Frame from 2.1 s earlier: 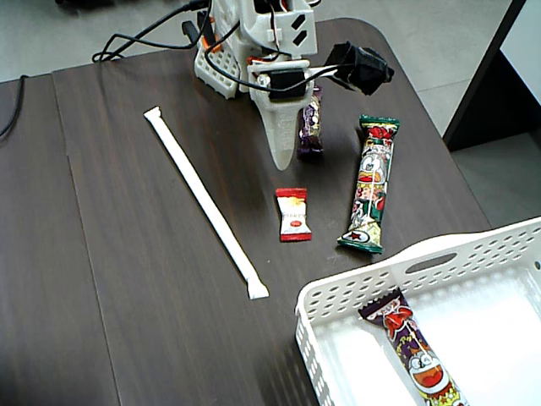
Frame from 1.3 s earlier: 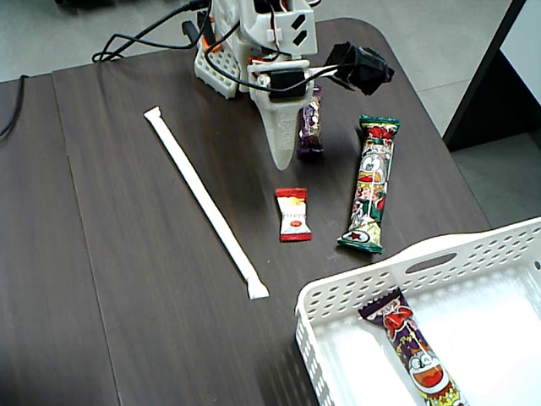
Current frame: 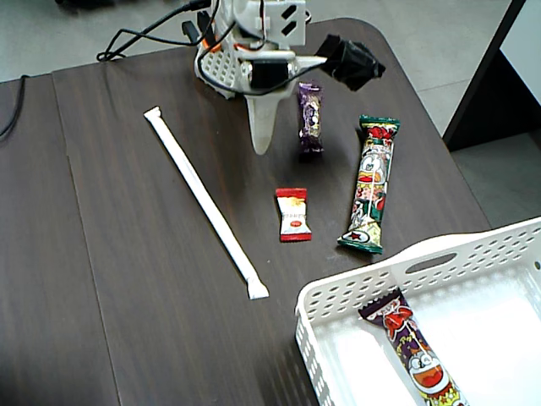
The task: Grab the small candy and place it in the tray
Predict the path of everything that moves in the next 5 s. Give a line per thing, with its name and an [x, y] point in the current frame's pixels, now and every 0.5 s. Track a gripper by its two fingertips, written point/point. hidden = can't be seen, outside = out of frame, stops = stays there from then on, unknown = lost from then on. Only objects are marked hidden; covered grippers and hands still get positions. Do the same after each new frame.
white robot gripper: [260, 153]/[261, 148] [266, 149]/[268, 144] [270, 159]/[274, 155] [275, 172]/[281, 169] [286, 192]/[293, 189] [290, 191]/[298, 189] [290, 198]/[300, 195] [284, 209]/[303, 204] [274, 218]/[304, 211] [274, 228]/[306, 220] [276, 211]/[309, 206]

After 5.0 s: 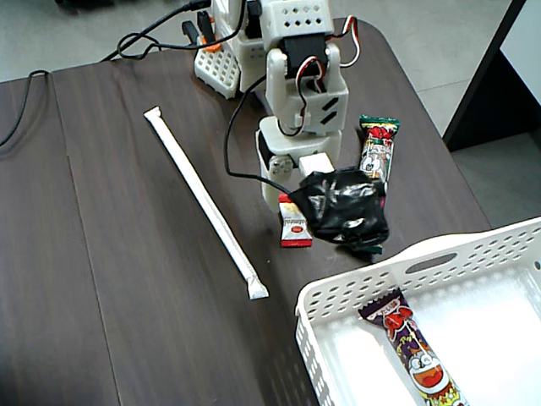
small red and white candy: [295, 221] [303, 222] [304, 230] [303, 230] [303, 230] [309, 230] [318, 229] [306, 219] [318, 212] [396, 233] [452, 296]
white robot gripper: [276, 211]/[309, 206] [289, 218]/[321, 214] [283, 224]/[319, 219] [273, 230]/[323, 224] [271, 236]/[326, 228] [286, 238]/[327, 229] [303, 238]/[327, 229] [295, 228]/[318, 217] [316, 220]/[331, 208] [403, 238]/[400, 228] [467, 303]/[458, 290]

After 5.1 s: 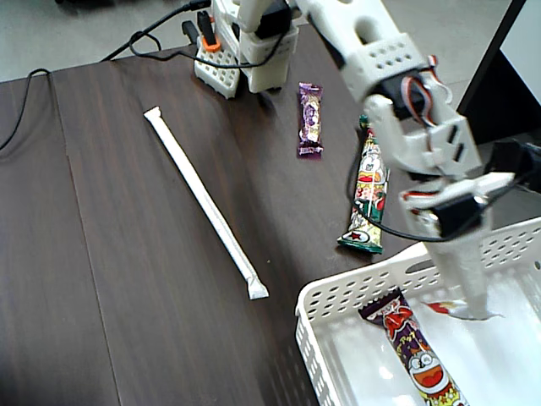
small red and white candy: [462, 310] [461, 325] [460, 339] [460, 348] stops
white robot gripper: [479, 319]/[469, 304] [486, 309]/[471, 292] [492, 299]/[474, 279] [463, 269]/[447, 250] [382, 217]/[376, 201] [302, 175]/[301, 163] [288, 155]/[283, 144] [314, 149]/[301, 142] [307, 144]/[301, 141] [296, 150]/[294, 145] [292, 153]/[291, 148]

